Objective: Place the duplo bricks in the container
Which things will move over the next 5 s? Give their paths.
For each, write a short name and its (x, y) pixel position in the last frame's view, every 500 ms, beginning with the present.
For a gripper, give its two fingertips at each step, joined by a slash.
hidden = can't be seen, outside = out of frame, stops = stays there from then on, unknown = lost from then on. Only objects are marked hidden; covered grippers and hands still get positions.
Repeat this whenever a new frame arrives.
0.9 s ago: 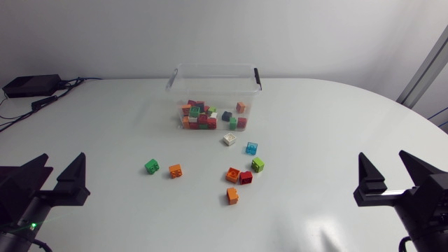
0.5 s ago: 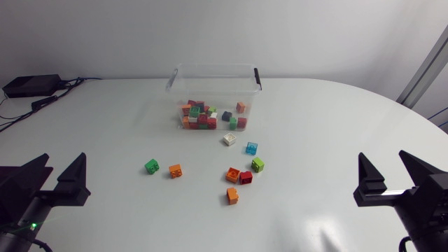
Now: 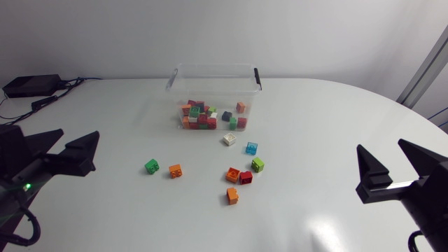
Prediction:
green duplo brick: (152, 167) (152, 167) (152, 167) hidden hidden hidden hidden hidden hidden hidden (199, 108)
lime green duplo brick: (258, 165) (258, 165) (258, 165) (258, 165) (258, 165) (258, 165) (258, 165) (258, 165) (259, 165) (256, 129) (253, 92)
robot's left gripper: (67, 134)/(104, 137) (108, 142)/(138, 146) (127, 153)/(150, 165) (143, 165)/(158, 175) (150, 168)/(159, 175) (149, 173)/(155, 177) (145, 155)/(150, 159) (151, 123)/(157, 127) (166, 90)/(172, 94) (187, 69)/(194, 72) (183, 72)/(199, 77)
robot's right gripper: (351, 150)/(393, 144) (338, 130)/(377, 123) (322, 144)/(356, 137) (306, 161)/(332, 146) (293, 171)/(316, 154) (282, 176)/(302, 159) (255, 168)/(274, 156) (251, 171)/(264, 162) (256, 172)/(261, 169) (257, 142)/(263, 139) (249, 105)/(255, 102)

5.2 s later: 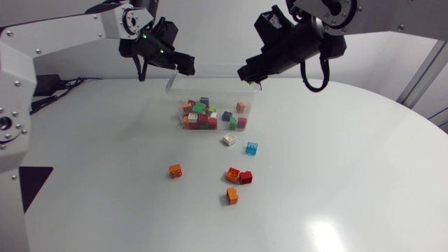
lime green duplo brick: (251, 78) (240, 70) (230, 83) (226, 96) (221, 109) stops
orange duplo brick: (175, 171) (175, 171) (175, 171) (175, 171) (175, 171) (175, 170) (169, 164) (177, 129) (185, 95) (193, 74) (197, 87)
translucent blue duplo brick: (251, 148) (251, 148) (251, 148) (251, 148) (251, 148) (251, 148) (251, 148) (252, 148) (253, 148) (257, 139) (256, 105)
robot's left gripper: (176, 70)/(196, 75) (148, 67)/(172, 80) (158, 117)/(173, 139) (171, 145)/(177, 171) (171, 160)/(175, 182) (176, 170)/(178, 179) (168, 167)/(169, 174) (168, 143)/(169, 150) (179, 103)/(182, 109) (195, 74)/(199, 78) (189, 74)/(203, 80)
robot's right gripper: (244, 84)/(250, 81) (234, 74)/(240, 72) (222, 76)/(234, 72) (238, 64)/(262, 55) (255, 117)/(278, 102) (256, 156)/(274, 137) (252, 162)/(264, 143) (249, 159)/(259, 141) (249, 155)/(253, 147) (256, 148)/(259, 141) (256, 116)/(261, 110)

